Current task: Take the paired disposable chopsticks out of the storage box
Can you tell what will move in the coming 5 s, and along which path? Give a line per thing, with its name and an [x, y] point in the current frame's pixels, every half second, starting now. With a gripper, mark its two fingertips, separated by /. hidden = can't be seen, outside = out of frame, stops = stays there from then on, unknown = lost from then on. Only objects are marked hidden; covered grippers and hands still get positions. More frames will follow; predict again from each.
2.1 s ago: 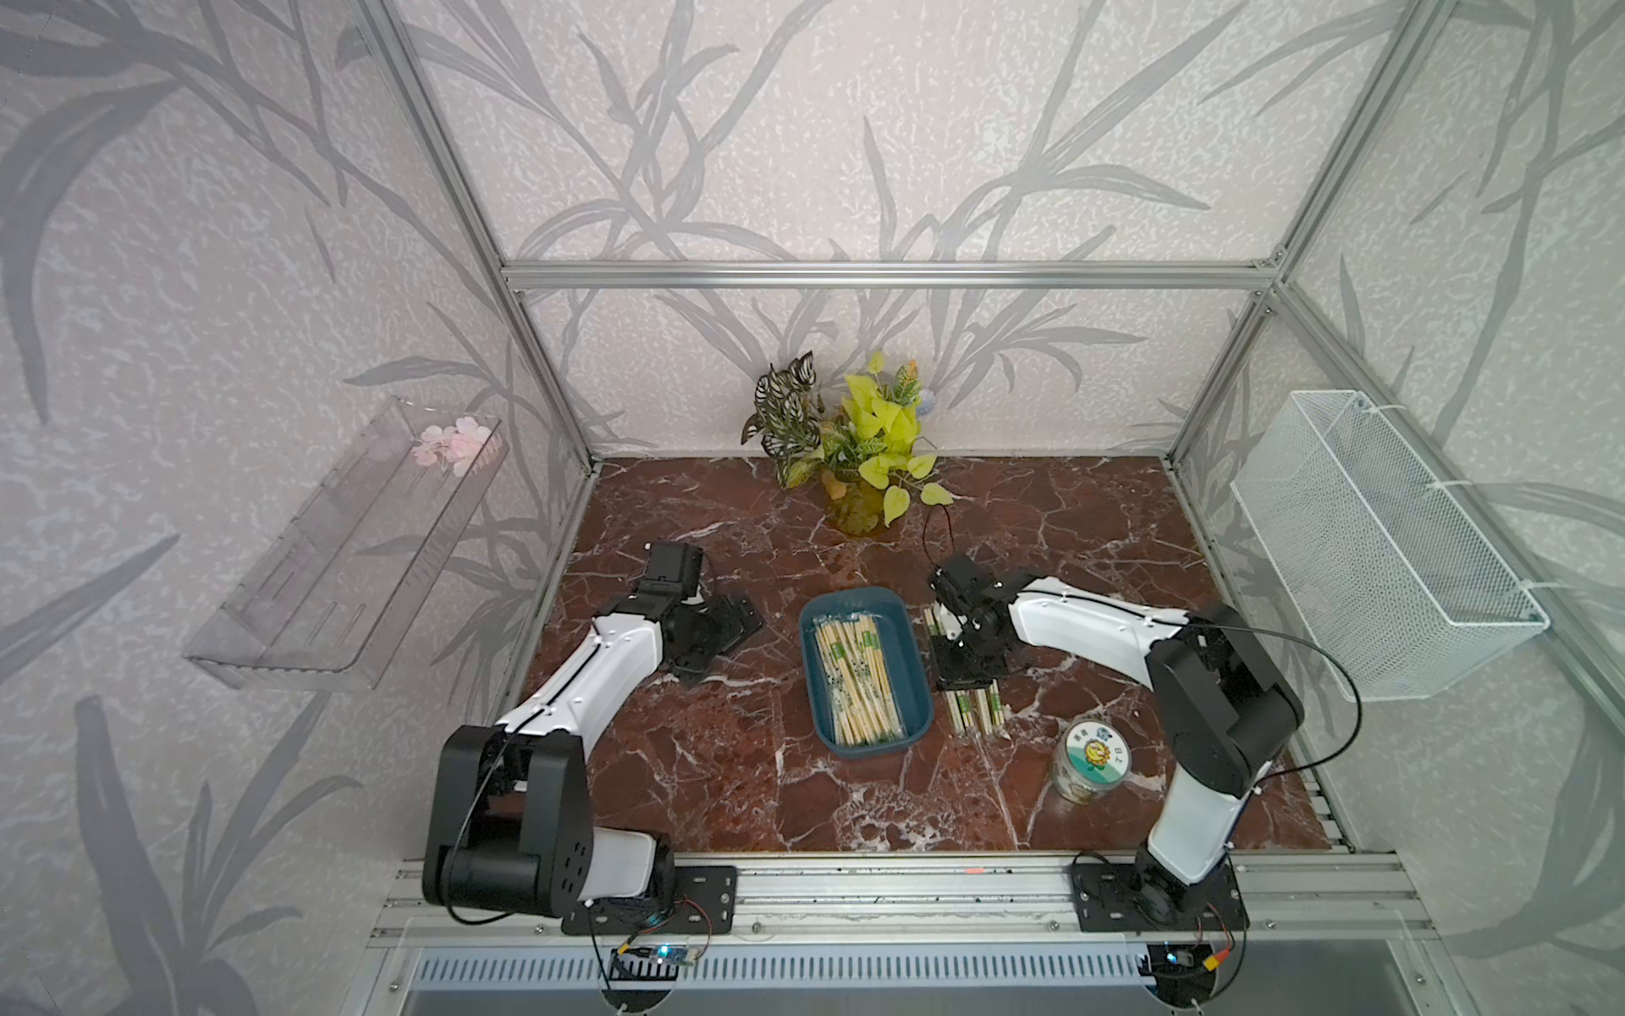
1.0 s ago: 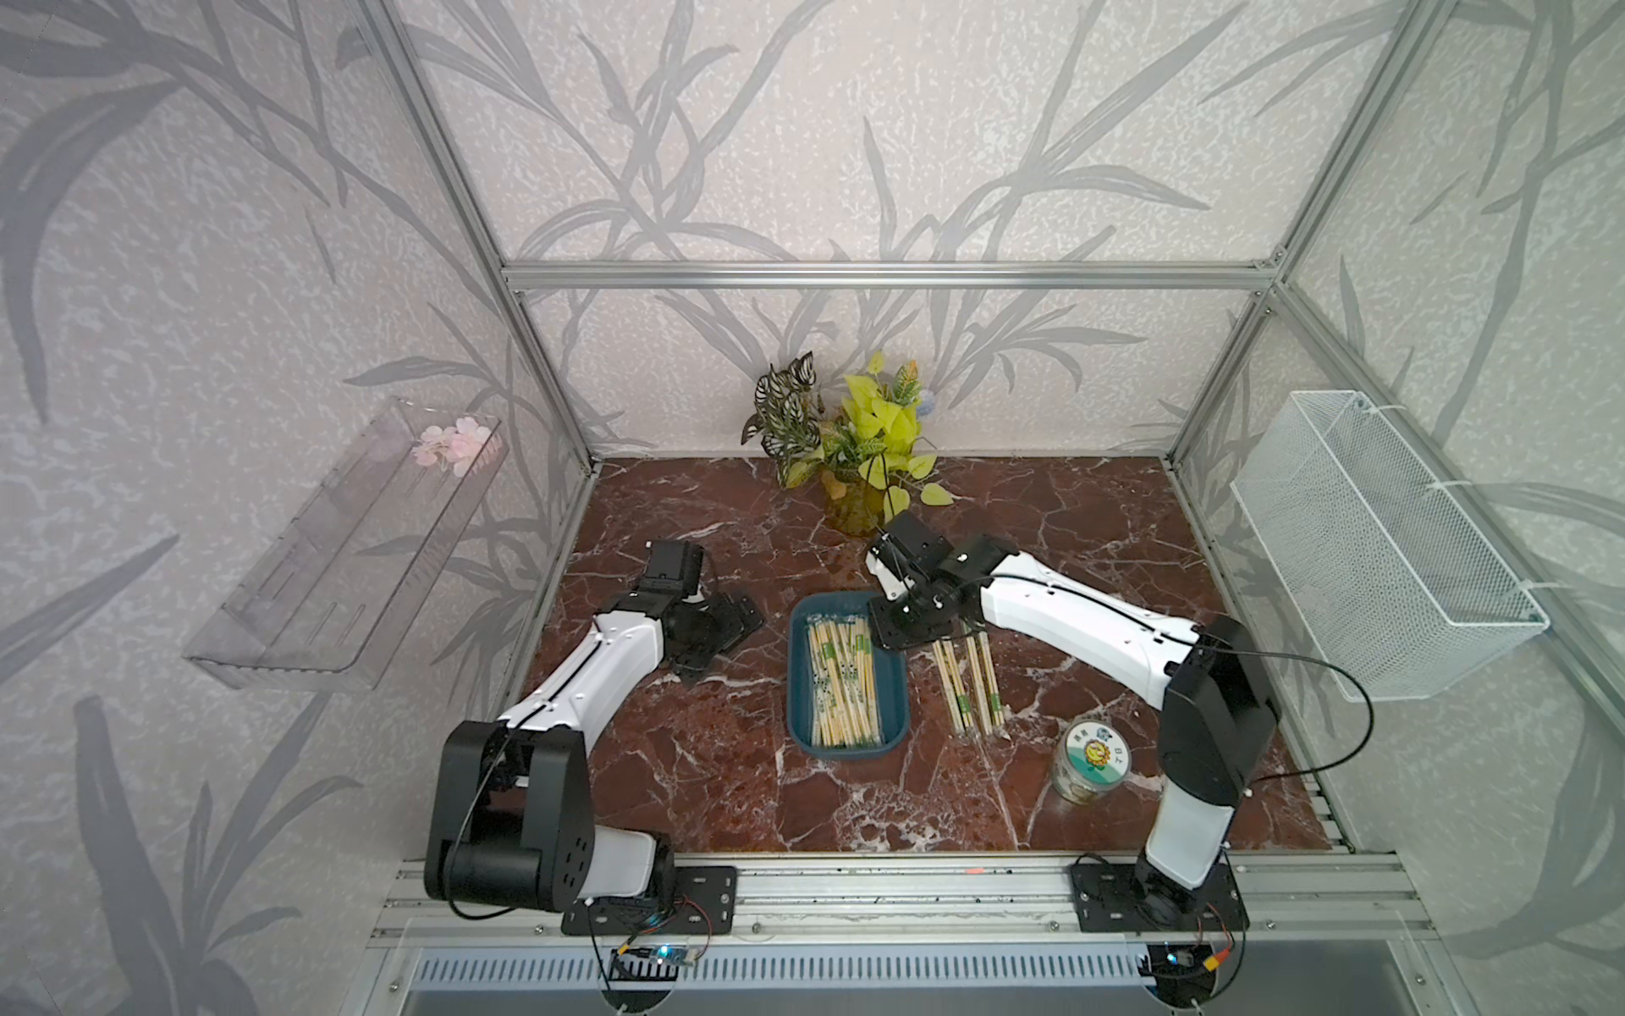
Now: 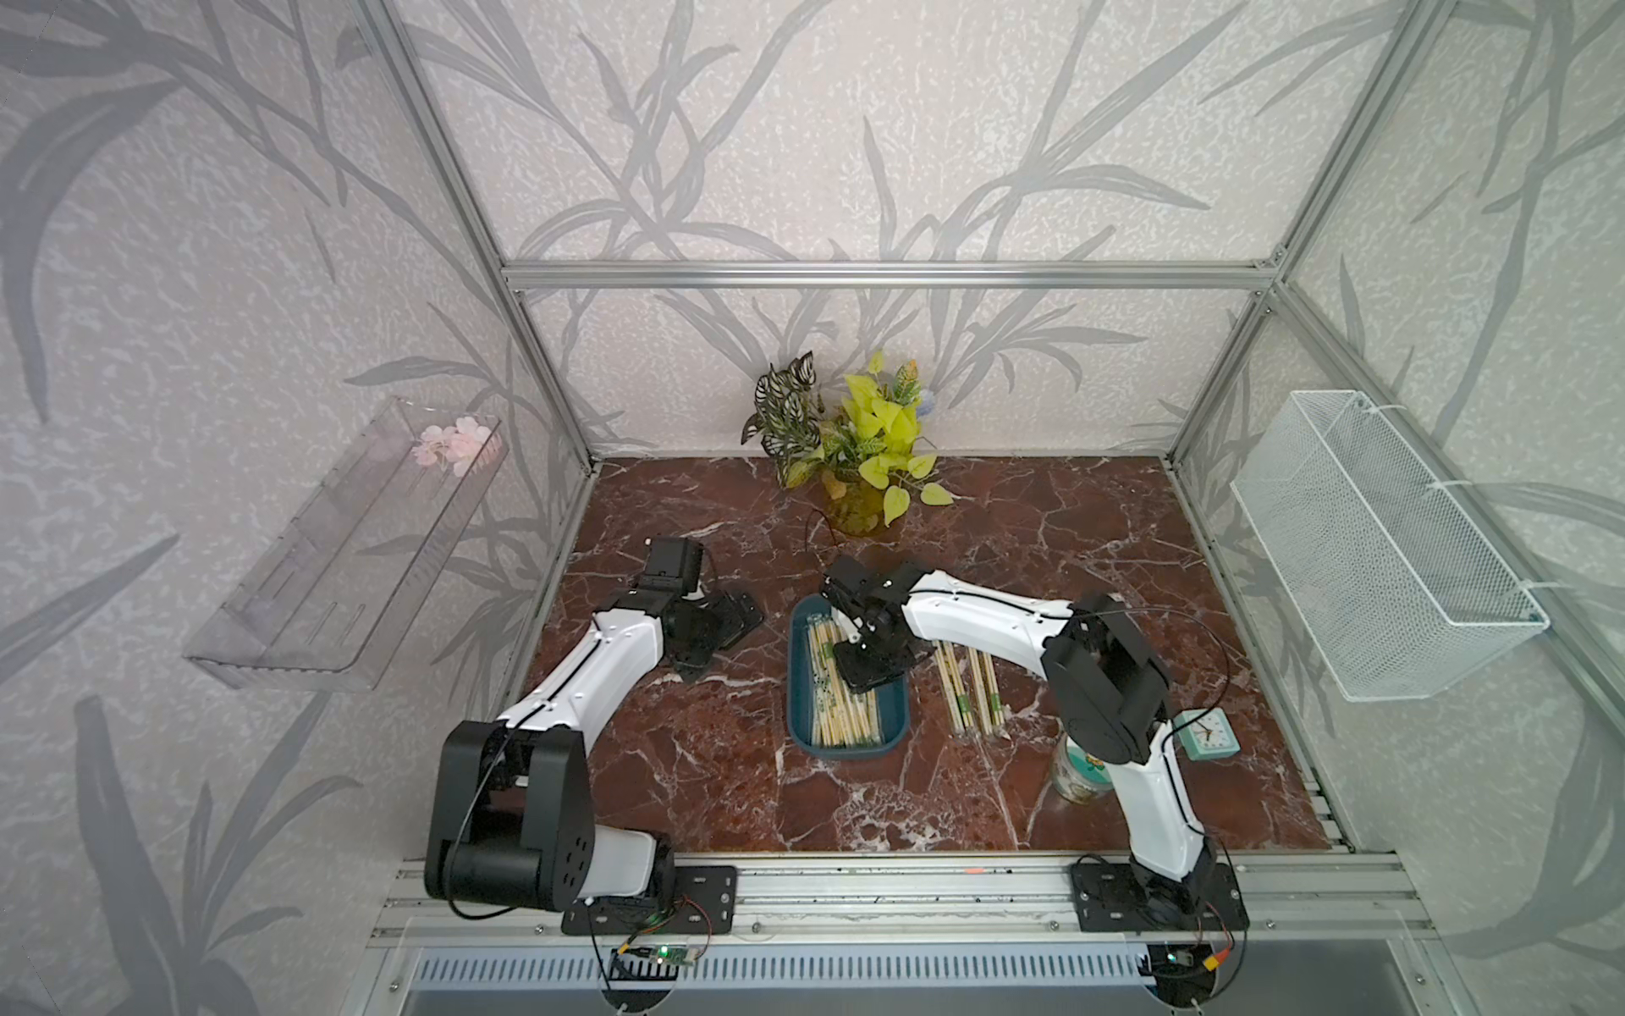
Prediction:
wrapped chopstick pair: [853, 678] [858, 671] [863, 664] [867, 646] [902, 622] [930, 640] [931, 669] stops
robot's right gripper: [851, 690]/[867, 685] [850, 691]/[860, 687] [857, 683]/[863, 681] [867, 659]/[873, 658] [891, 619]/[897, 620] [933, 646]/[939, 646] [925, 672]/[931, 672] [923, 676]/[940, 675] [874, 631]/[892, 629] [839, 682]/[855, 677] [839, 686]/[850, 682]

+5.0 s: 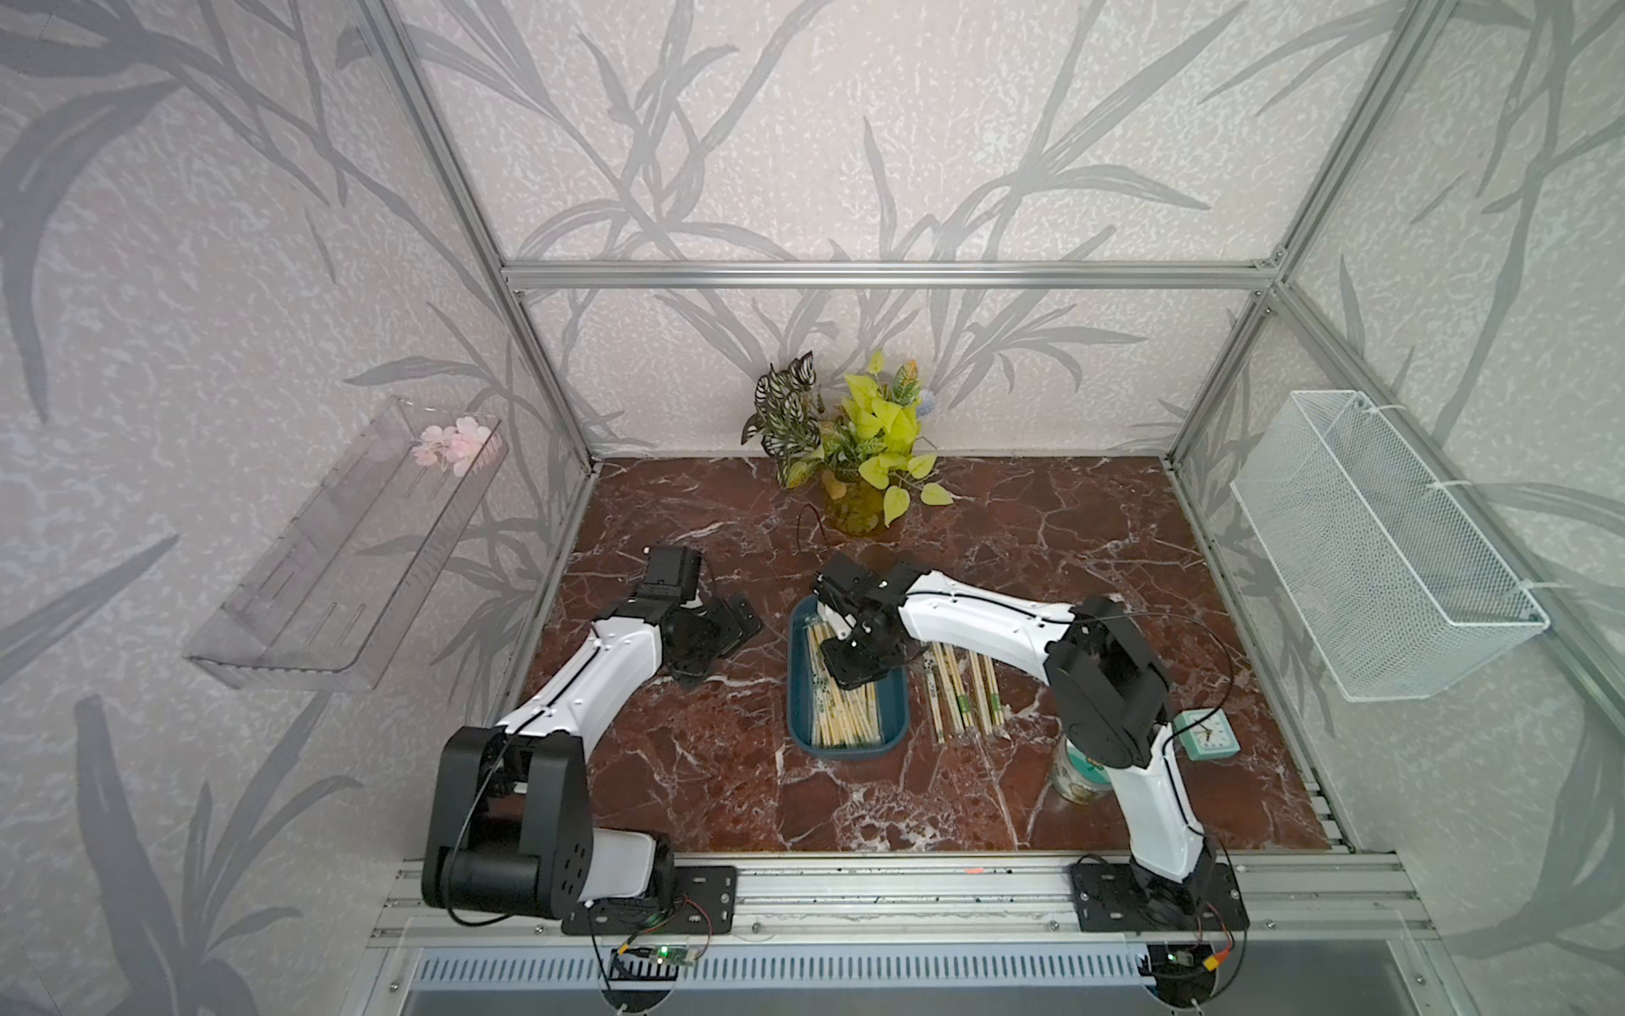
wrapped chopstick pair: [845, 678] [847, 677] [855, 664] [883, 635] [946, 615] [962, 653] [965, 673] stops
robot's right gripper: [838, 685]/[849, 681] [837, 686]/[845, 683] [853, 681]/[857, 680] [870, 647]/[873, 647] [936, 621]/[940, 621] [962, 645]/[965, 644] [963, 658]/[968, 657] [953, 658]/[970, 657] [899, 645]/[918, 642] [847, 662]/[865, 656] [842, 676]/[854, 670]

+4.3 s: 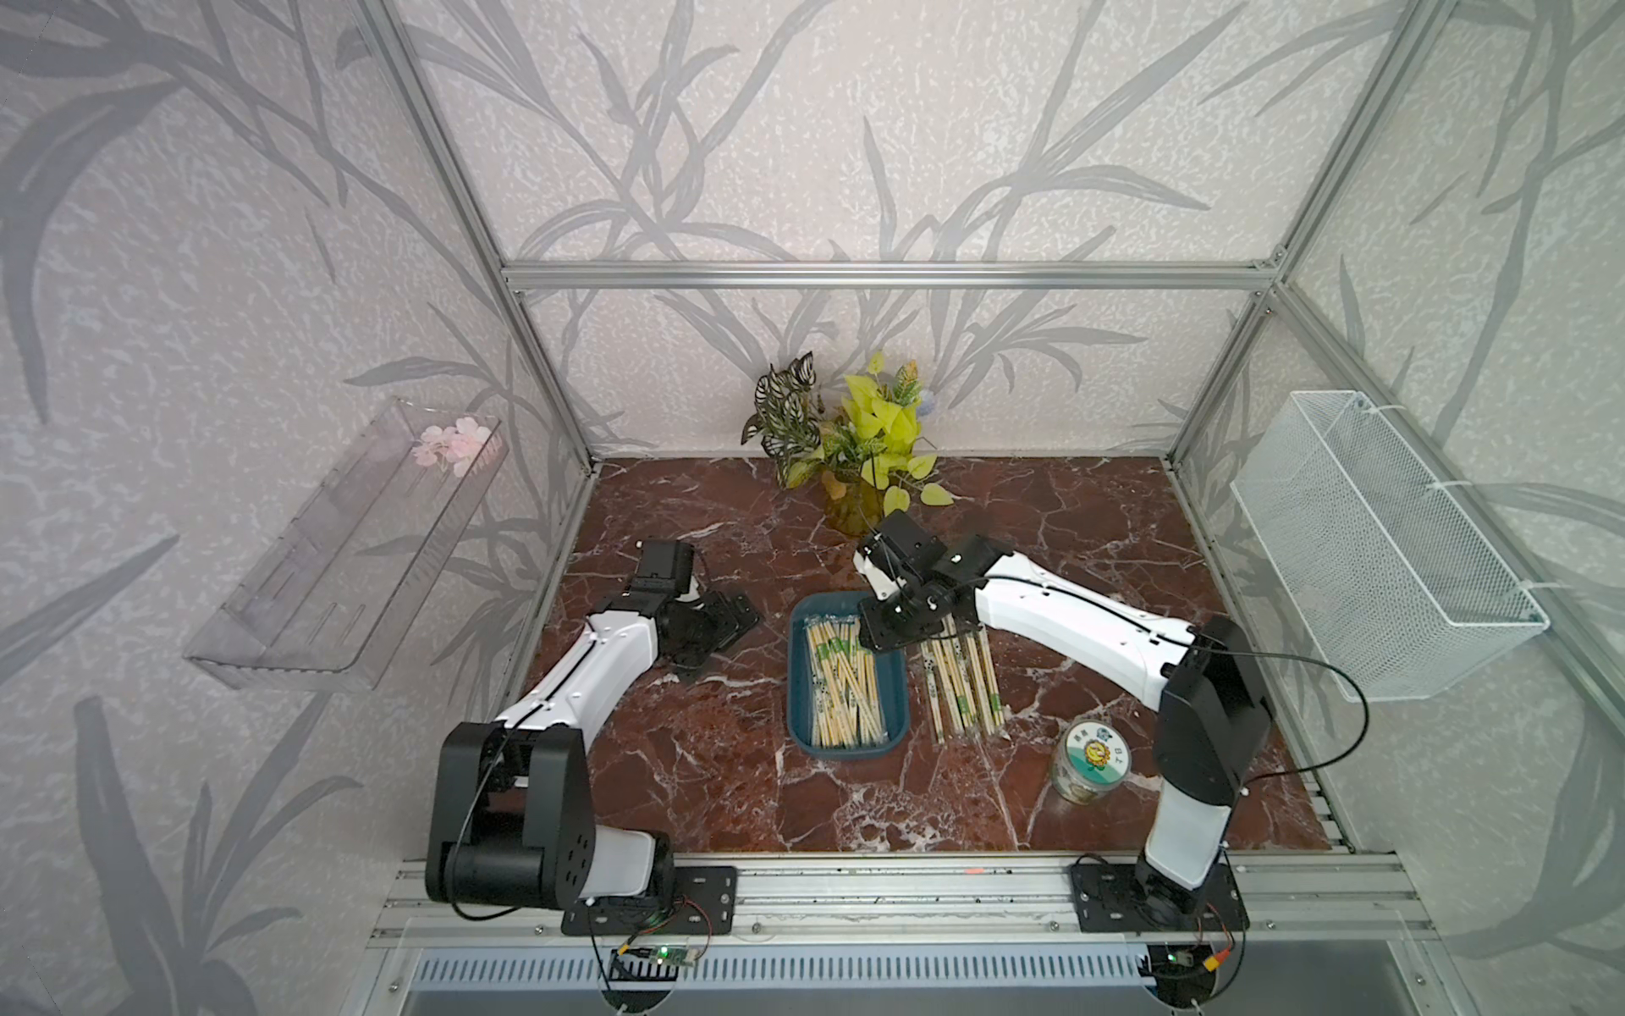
teal storage box: [848, 673] [848, 673] [848, 673] [848, 673] [848, 673] [848, 673] [848, 673] [848, 673] [848, 673] [833, 673] [795, 675]
wrapped chopstick pair: [840, 681] [840, 681] [840, 681] [840, 675] [840, 665] [847, 645] [891, 642] [920, 652] [914, 686] stops
wrapped chopstick pair: [848, 683] [848, 683] [848, 683] [848, 683] [848, 683] [848, 683] [848, 683] [848, 683] [848, 683] [835, 683] [799, 685]
wrapped chopstick pair: [843, 683] [843, 683] [843, 683] [843, 683] [843, 683] [843, 683] [843, 683] [843, 683] [843, 683] [830, 683] [794, 685]
robot's right gripper: [861, 642]/[880, 637] [841, 674]/[857, 668] [842, 679]/[854, 674] [846, 679]/[851, 677] [844, 669]/[848, 668] [847, 646]/[850, 645] [898, 623]/[901, 623] [915, 655]/[919, 655] [906, 670]/[924, 671] [890, 681]/[908, 680] [844, 676]/[862, 674]

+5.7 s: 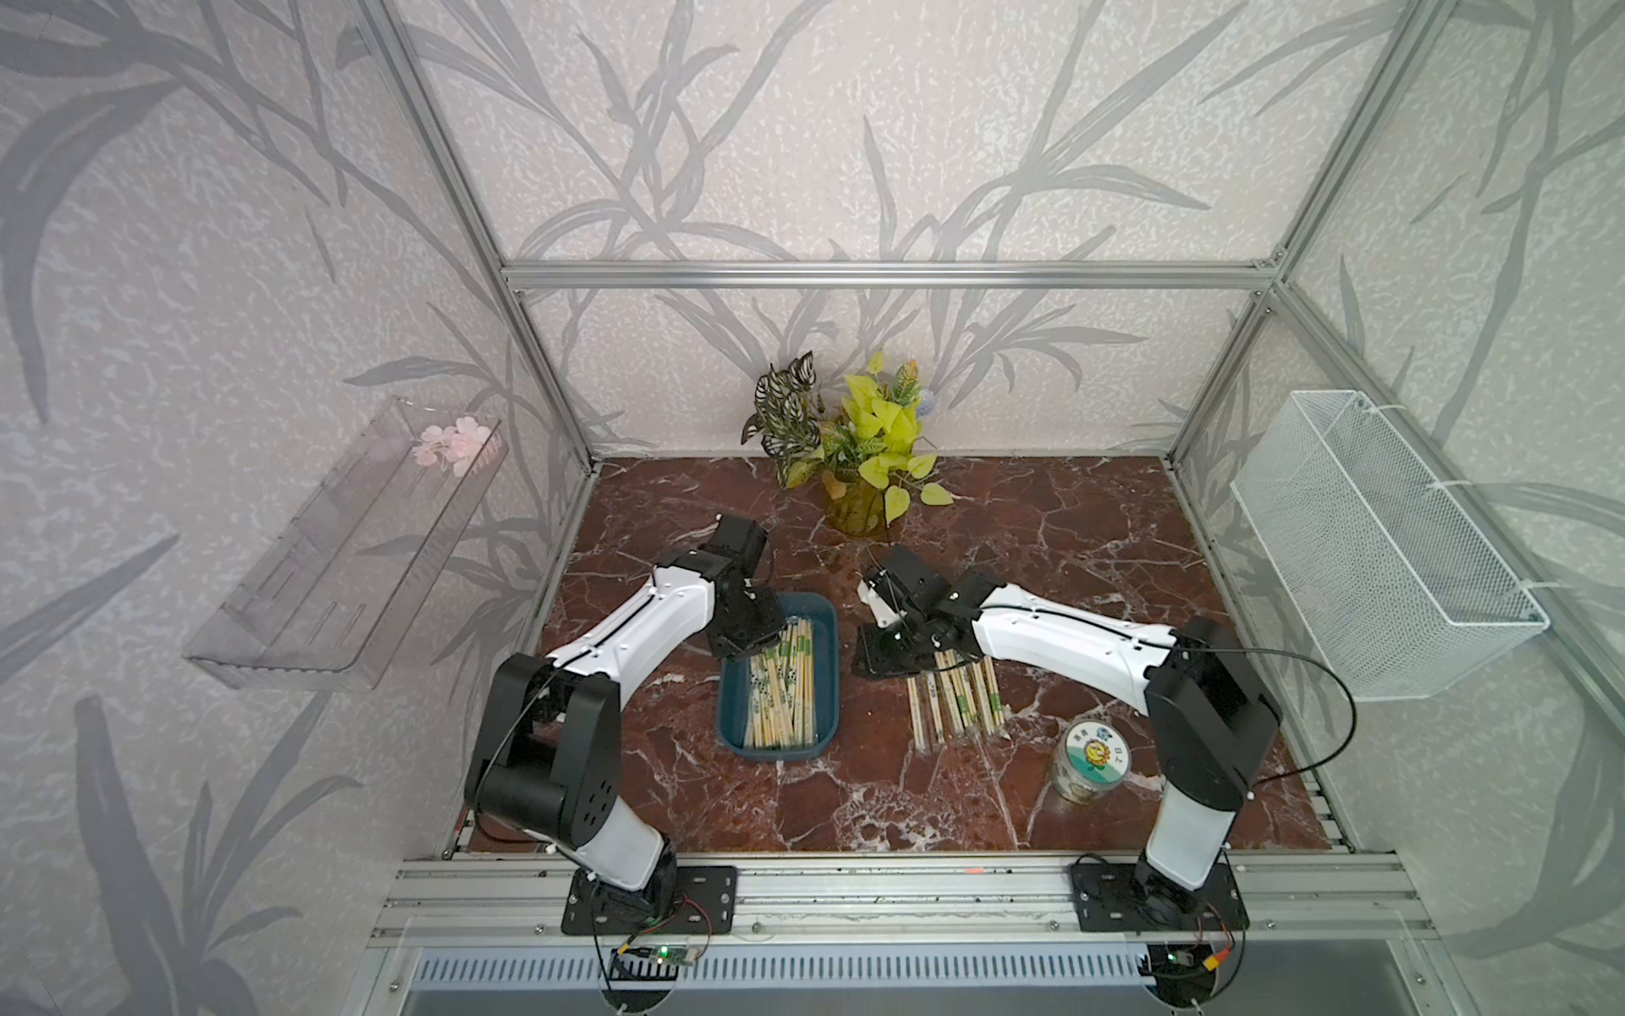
wrapped chopstick pair: [785, 686] [785, 686] [785, 686] [785, 686] [785, 686] [785, 686] [785, 686] [784, 685] [782, 679] [801, 666] [859, 675]
robot's left gripper: [763, 648]/[777, 642] [764, 658]/[774, 655] [767, 666]/[776, 662] [770, 666]/[775, 664] [763, 666]/[783, 660] [769, 665]/[779, 662] [771, 662]/[781, 660] [777, 660]/[780, 660] [775, 644]/[778, 643] [792, 609]/[794, 609] [858, 624]/[860, 624]
robot's right gripper: [853, 669]/[871, 668] [851, 668]/[869, 666] [851, 668]/[869, 666] [851, 669]/[869, 666] [851, 669]/[869, 666] [851, 669]/[869, 667] [851, 670]/[869, 668] [851, 670]/[869, 668] [851, 670]/[869, 668] [867, 661]/[884, 660] [926, 667]/[943, 667]

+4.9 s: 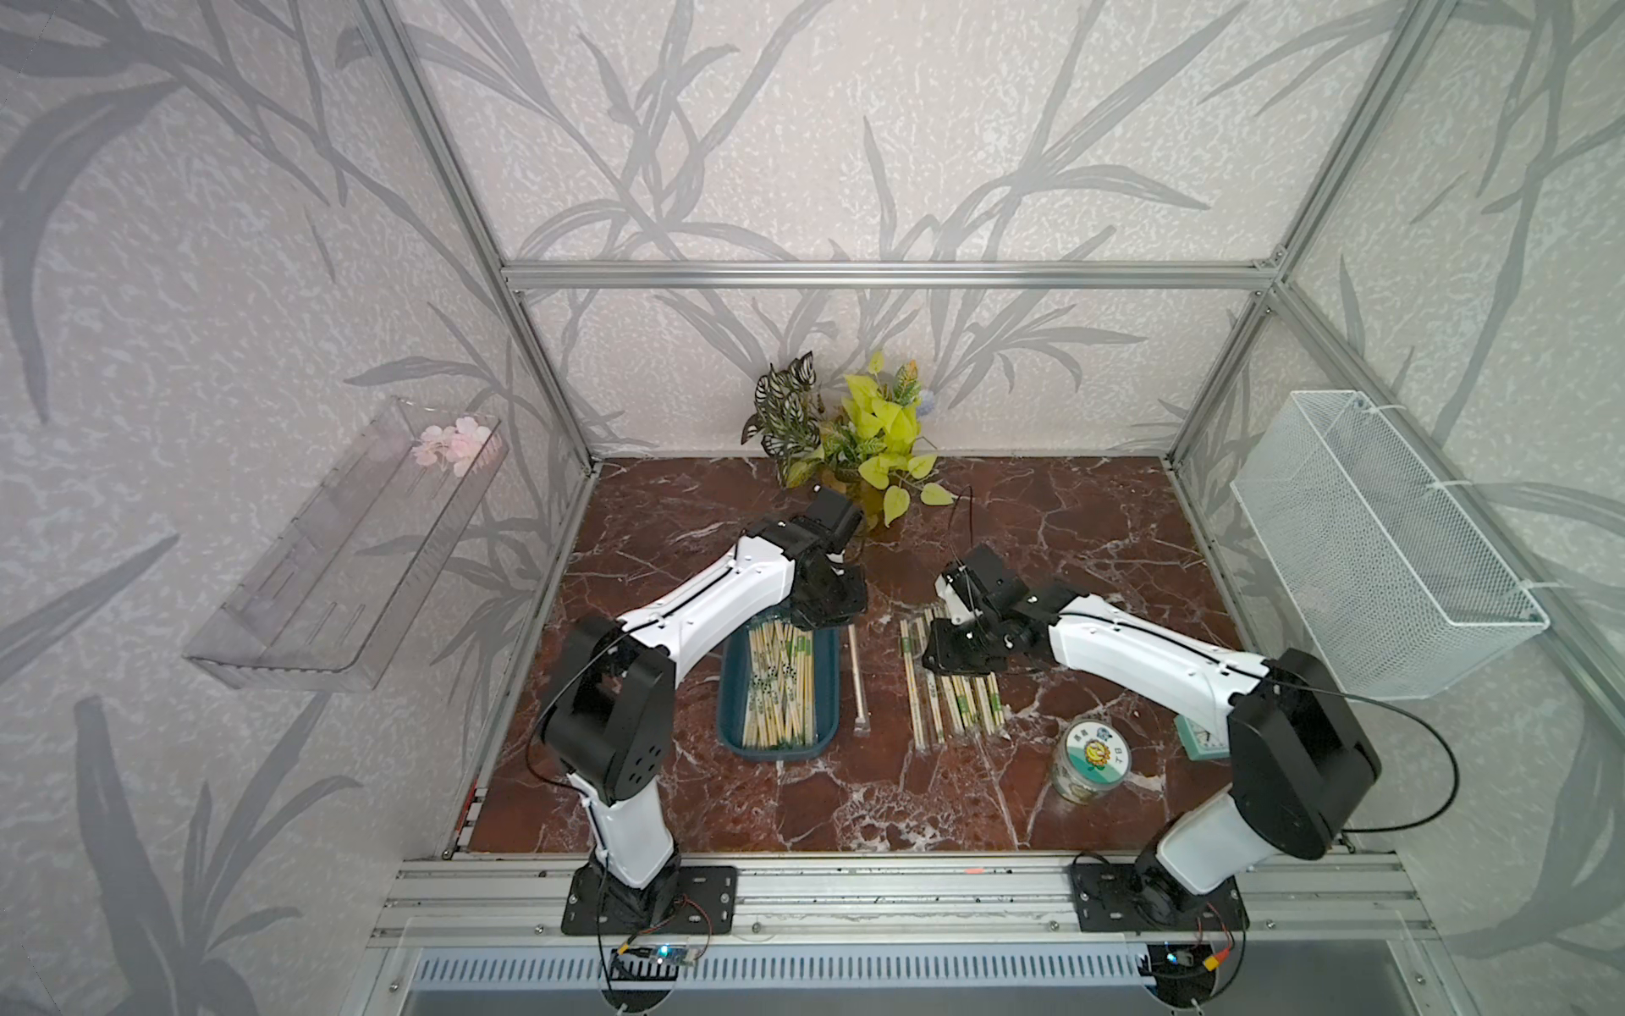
wrapped chopstick pair: [856, 673] [883, 690] stops
wrapped chopstick pair: [780, 686] [780, 686] [780, 686] [780, 686] [780, 686] [780, 686] [780, 686] [780, 686] [780, 682] [783, 667] [813, 662]
robot's left gripper: [851, 620]/[853, 619] [880, 646]/[882, 646] [877, 657]/[900, 652] [842, 628]/[904, 616] [765, 631]/[810, 617] [767, 643]/[791, 636] [770, 647]/[787, 643] [775, 646]/[785, 644] [778, 645]/[782, 644] [779, 611]/[781, 610] [803, 602]/[805, 602]
robot's right gripper: [922, 663]/[940, 664] [937, 680]/[955, 680] [937, 681]/[955, 682] [927, 683]/[945, 683] [898, 680]/[916, 680] [859, 673]/[888, 672] [846, 669]/[877, 670] [842, 668]/[874, 668] [841, 668]/[874, 668] [839, 668]/[874, 669] [847, 670]/[894, 670]

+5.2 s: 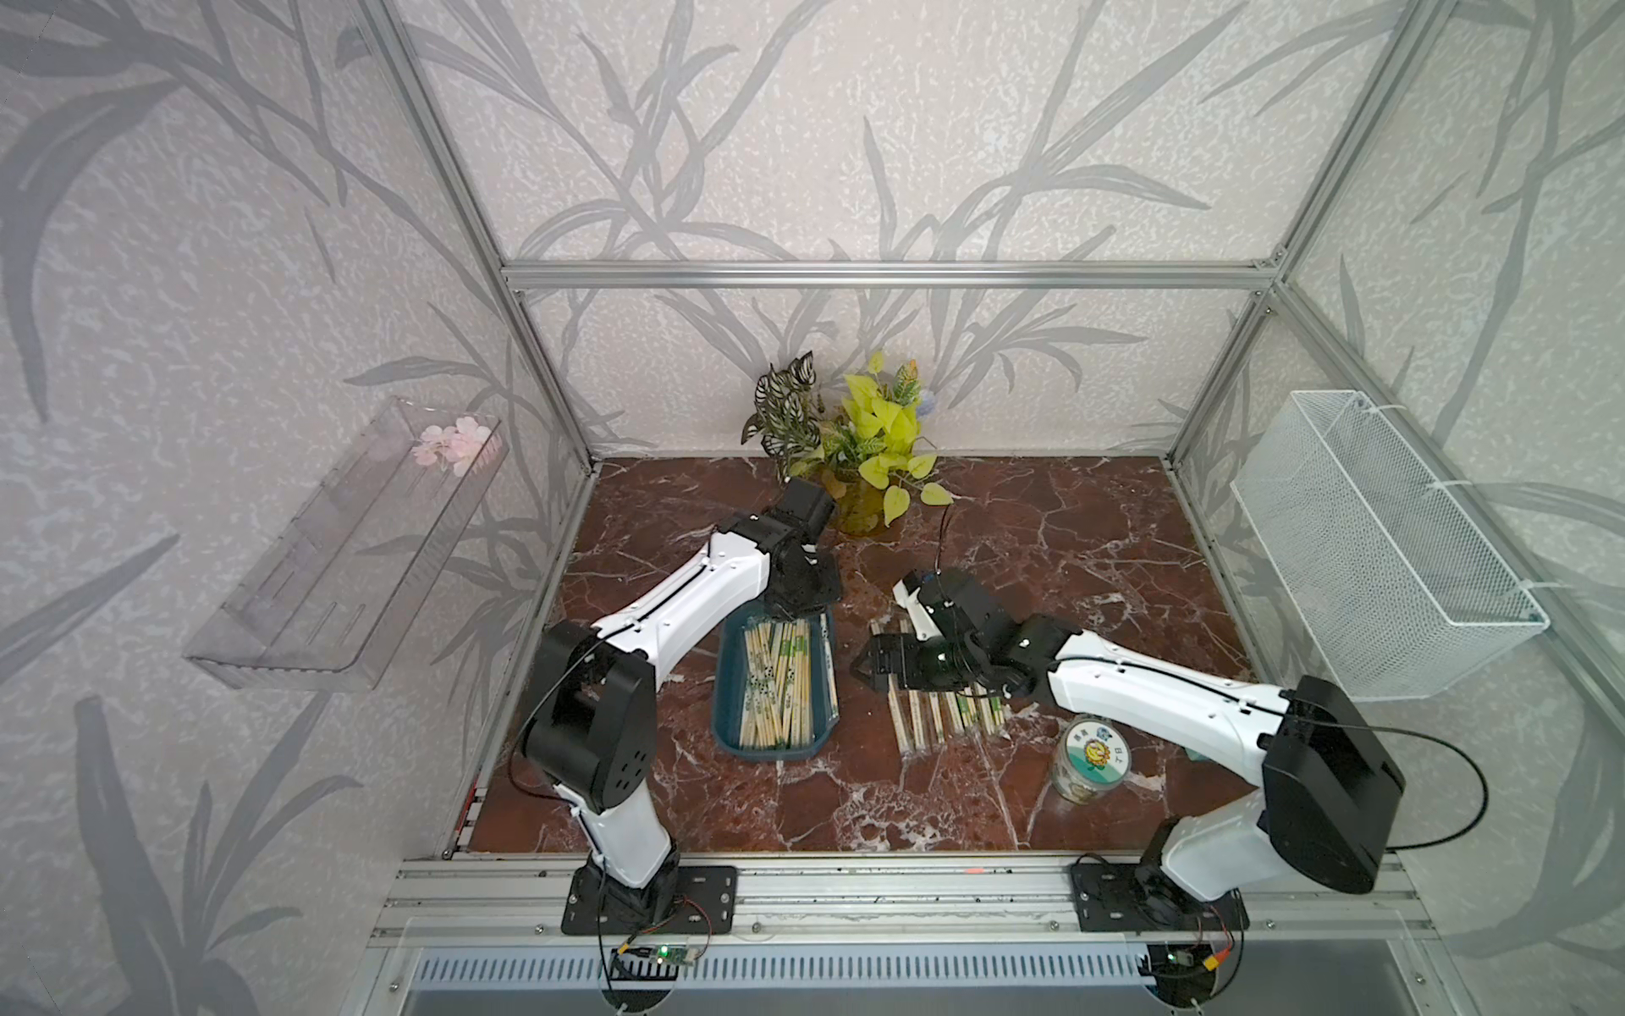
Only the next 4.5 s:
wrapped chopstick pair: [828, 663] [868, 683] stops
robot's left gripper: [823, 607]/[825, 606] [863, 629]/[865, 628] [859, 645]/[874, 641] [845, 606]/[881, 599] [765, 569]/[826, 546] [762, 620]/[799, 601] [795, 639]/[812, 633] [807, 656]/[823, 652] [803, 661]/[818, 657] [794, 662]/[804, 660]
robot's right gripper: [852, 669]/[905, 671] [882, 665]/[935, 672] [905, 663]/[960, 675] [904, 662]/[958, 674] [892, 664]/[946, 674] [864, 660]/[918, 665] stops

